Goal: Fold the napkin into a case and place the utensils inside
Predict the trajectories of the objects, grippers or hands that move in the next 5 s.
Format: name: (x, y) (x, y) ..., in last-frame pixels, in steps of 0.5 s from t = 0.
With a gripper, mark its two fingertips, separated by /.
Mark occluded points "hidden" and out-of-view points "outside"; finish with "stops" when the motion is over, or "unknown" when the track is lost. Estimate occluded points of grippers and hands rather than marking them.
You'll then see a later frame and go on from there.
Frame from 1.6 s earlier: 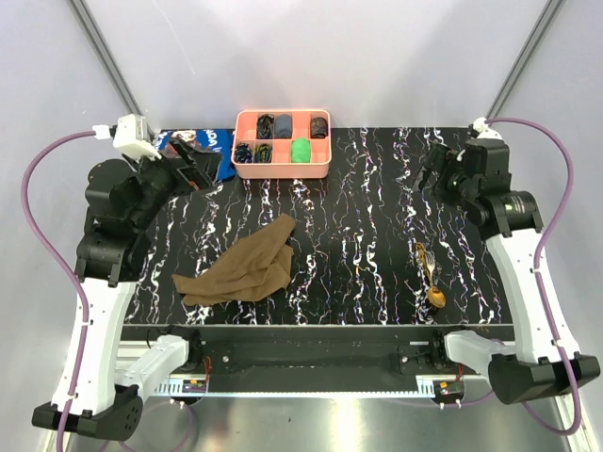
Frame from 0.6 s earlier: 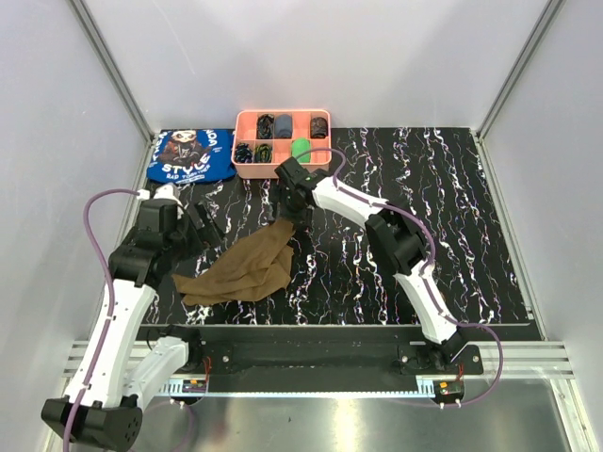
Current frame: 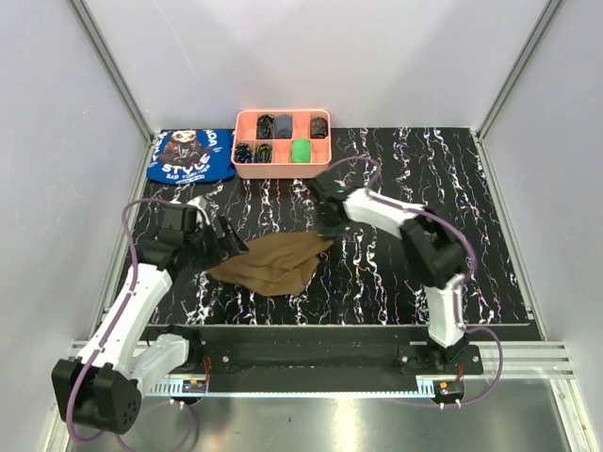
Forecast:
brown cloth napkin: (274, 262) (289, 258) (301, 254) (301, 252) (291, 237) (279, 226) (287, 254) (290, 266) (290, 266) (287, 264) (285, 260)
robot's left gripper: (221, 262)/(247, 250) (228, 244)/(256, 232) (232, 236)/(254, 227) (247, 230)/(249, 229) (232, 198)/(232, 198) (153, 195)/(153, 195) (223, 165)/(223, 165) (220, 189)/(246, 179) (226, 249)/(243, 239) stops
robot's right gripper: (324, 239)/(324, 239) (352, 234)/(371, 235) (353, 232)/(370, 235) (357, 243)/(371, 245) (365, 208)/(365, 208) (406, 209)/(406, 209) (376, 180)/(376, 180) (361, 184)/(384, 190) (353, 239)/(367, 242) (337, 229)/(347, 233) (342, 226)/(364, 231)

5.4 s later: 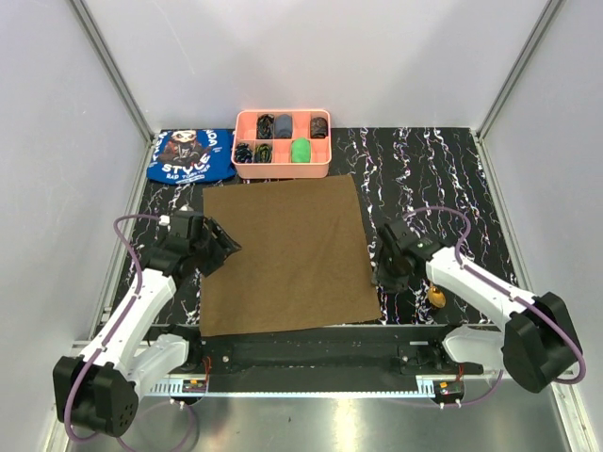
brown cloth napkin: (285, 256) (285, 256) (285, 256) (285, 255) (288, 251) (292, 246) (291, 245) (291, 245) (289, 245) (280, 239) (265, 228)
robot's left gripper: (223, 262)/(239, 248) (215, 271)/(231, 255) (209, 274)/(226, 256) (230, 251)/(241, 242) (256, 228)/(262, 224) (224, 246)/(240, 237) (195, 306)/(206, 292) (197, 308)/(210, 293) (203, 301)/(206, 297) (204, 279)/(204, 279) (128, 199)/(128, 199)
robot's right gripper: (371, 285)/(383, 290) (373, 308)/(386, 313) (369, 313)/(381, 318) (377, 297)/(377, 297) (375, 293)/(375, 293) (364, 286)/(364, 286) (361, 284)/(361, 284) (362, 283)/(362, 283) (362, 282)/(362, 282) (367, 279)/(367, 279) (391, 212)/(391, 212)

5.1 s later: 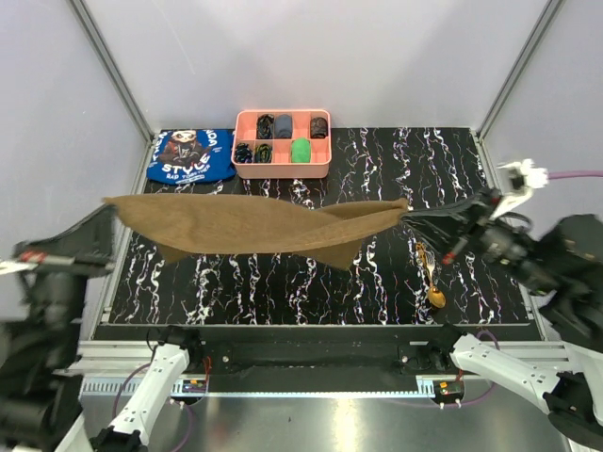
brown cloth napkin: (262, 226) (288, 275) (298, 278) (303, 271) (301, 262) (301, 267) (295, 236) (292, 234) (292, 243) stops
robot's left gripper: (113, 198)/(113, 198) (159, 184)/(159, 184) (218, 197)/(218, 197) (231, 188)/(231, 188) (226, 181)/(226, 181) (219, 202)/(219, 202) (215, 161)/(215, 161) (213, 202)/(213, 202) (208, 252)/(208, 252) (209, 262)/(209, 262) (205, 248)/(205, 248)
robot's right gripper: (398, 211)/(398, 211) (391, 188)/(391, 188) (383, 191)/(383, 191) (379, 186)/(379, 186) (376, 175)/(376, 175) (378, 193)/(378, 193) (367, 156)/(367, 156) (373, 193)/(373, 193) (374, 251)/(374, 251) (371, 256)/(371, 256) (371, 240)/(371, 240)

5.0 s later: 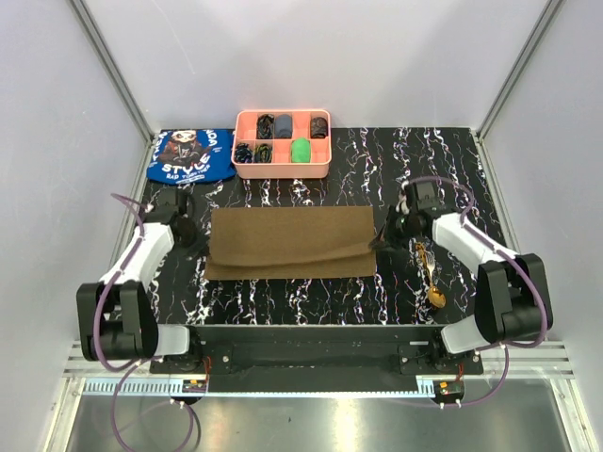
brown cloth napkin: (292, 243) (292, 230) (291, 229) (289, 240) (287, 244) (286, 247) (285, 251) (285, 252) (286, 252) (294, 251) (300, 251)
robot's left gripper: (207, 253)/(207, 253) (201, 173)/(201, 173) (204, 186)/(204, 186) (205, 245)/(205, 245) (204, 260)/(204, 260) (202, 259)/(202, 259) (204, 279)/(204, 279) (209, 246)/(209, 246) (228, 250)/(228, 250) (241, 232)/(241, 232) (229, 242)/(229, 242)
robot's right gripper: (371, 245)/(371, 245) (365, 161)/(365, 161) (364, 185)/(364, 185) (366, 235)/(366, 235) (365, 253)/(365, 253) (366, 252)/(366, 252) (368, 255)/(368, 255) (367, 243)/(367, 243) (366, 261)/(366, 261) (377, 267)/(377, 267) (378, 246)/(378, 246)

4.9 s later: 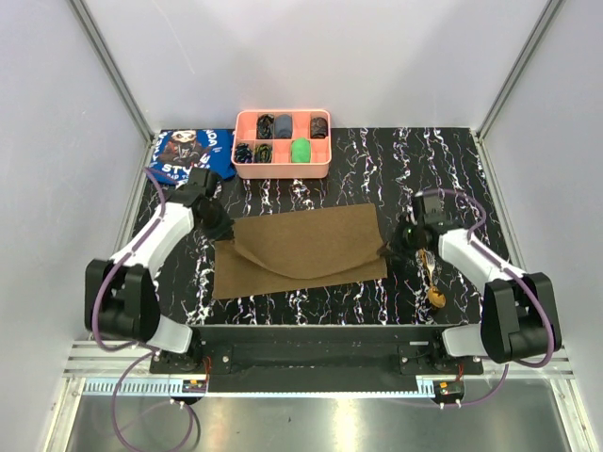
robot's left gripper: (232, 237)/(232, 237) (220, 260)/(220, 260) (212, 271)/(212, 271) (212, 287)/(212, 287) (218, 295)/(218, 295) (218, 301)/(218, 301) (197, 295)/(214, 275) (224, 257)/(237, 246) (253, 235)/(269, 226) (222, 237)/(237, 230) (214, 283)/(221, 278)
robot's right gripper: (379, 253)/(379, 253) (376, 256)/(376, 256) (378, 260)/(378, 260) (378, 261)/(378, 261) (377, 270)/(377, 270) (378, 271)/(378, 271) (375, 250)/(391, 257) (360, 238)/(371, 242) (375, 246)/(385, 253) (366, 237)/(384, 244) (361, 242)/(378, 248)

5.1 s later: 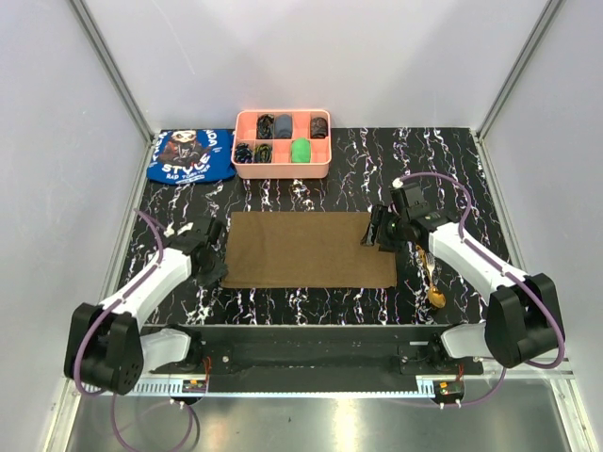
robot's left gripper: (215, 283)/(221, 279) (219, 280)/(225, 276) (223, 277)/(223, 277) (223, 275)/(223, 275) (224, 276)/(224, 276) (225, 274)/(225, 274) (224, 274)/(224, 274) (225, 272)/(225, 272) (206, 266)/(212, 259) (215, 245)/(215, 245) (205, 241)/(206, 239)
robot's right gripper: (361, 243)/(379, 248) (362, 247)/(380, 253) (362, 250)/(380, 255) (358, 252)/(375, 258) (283, 254)/(297, 250) (241, 273)/(250, 265) (228, 282)/(239, 271) (232, 276)/(233, 276) (235, 274)/(235, 274) (238, 272)/(238, 272) (232, 294)/(236, 291)

